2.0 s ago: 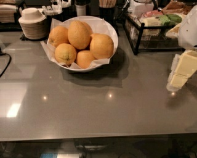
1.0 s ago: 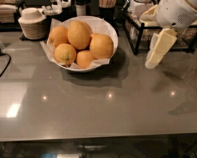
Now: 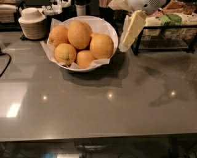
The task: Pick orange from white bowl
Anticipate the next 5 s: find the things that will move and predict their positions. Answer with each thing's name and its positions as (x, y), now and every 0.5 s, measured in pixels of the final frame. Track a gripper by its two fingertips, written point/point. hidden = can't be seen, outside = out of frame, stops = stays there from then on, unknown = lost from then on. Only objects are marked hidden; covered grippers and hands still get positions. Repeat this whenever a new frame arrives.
robot gripper: (122, 50)/(109, 5) (120, 49)/(106, 5) (118, 49)/(105, 5) (117, 49)/(104, 6) (118, 58)/(108, 16) (120, 70)/(115, 32) (122, 82)/(122, 48) (123, 80)/(122, 43) (129, 72)/(125, 29) (129, 53)/(118, 7) (127, 46)/(117, 0)

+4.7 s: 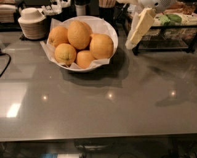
robot gripper: (129, 47)/(116, 0) (126, 45)/(117, 0) (123, 43)/(117, 0) (111, 51)/(106, 2) (99, 56)/(97, 8) (102, 65)/(100, 20) (104, 74)/(103, 31) (103, 72)/(102, 29) (100, 65)/(101, 23) (101, 63)/(100, 26) (102, 61)/(99, 28)

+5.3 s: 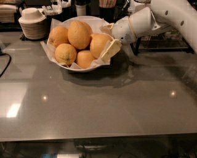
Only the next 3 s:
large orange: (102, 46) (101, 46) (101, 44) (101, 41) (101, 39) (100, 33) (99, 19)
robot gripper: (102, 61)/(100, 28) (99, 59)/(98, 31) (95, 54)/(96, 33) (96, 54)/(95, 29) (96, 53)/(94, 24) (96, 49)/(93, 16) (95, 41)/(94, 0)

